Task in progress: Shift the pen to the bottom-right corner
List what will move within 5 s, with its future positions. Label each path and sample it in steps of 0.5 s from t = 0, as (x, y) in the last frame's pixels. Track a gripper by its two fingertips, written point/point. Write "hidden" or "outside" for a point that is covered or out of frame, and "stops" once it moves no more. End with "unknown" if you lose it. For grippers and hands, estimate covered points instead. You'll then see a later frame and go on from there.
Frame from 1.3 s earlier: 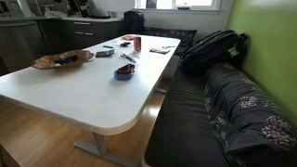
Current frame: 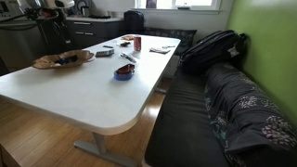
dark blue pen: (64, 61) (64, 61) (64, 61) (64, 61) (64, 61) (64, 61) (64, 61) (64, 60) (63, 52) (58, 48) (60, 49)
gripper: (70, 47)/(64, 41) (79, 51)/(78, 46) (66, 52)/(70, 51) (67, 53)/(71, 51) (72, 57)/(76, 53) (73, 61)/(78, 58) (76, 64)/(78, 62) (78, 62)/(79, 61) (74, 50)/(74, 50) (71, 47)/(71, 48) (72, 48)/(72, 49)

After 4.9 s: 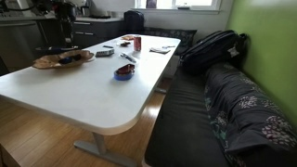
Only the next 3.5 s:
dark blue pen: (57, 49) (69, 51) (79, 58) (84, 65) (84, 73) (94, 81) (103, 89) (110, 94)
gripper: (70, 48)/(71, 49) (84, 51)/(83, 52) (96, 62)/(95, 62) (97, 63)/(96, 63) (98, 74)/(96, 74) (108, 76)/(106, 75) (122, 82)/(120, 82) (120, 92)/(118, 91)

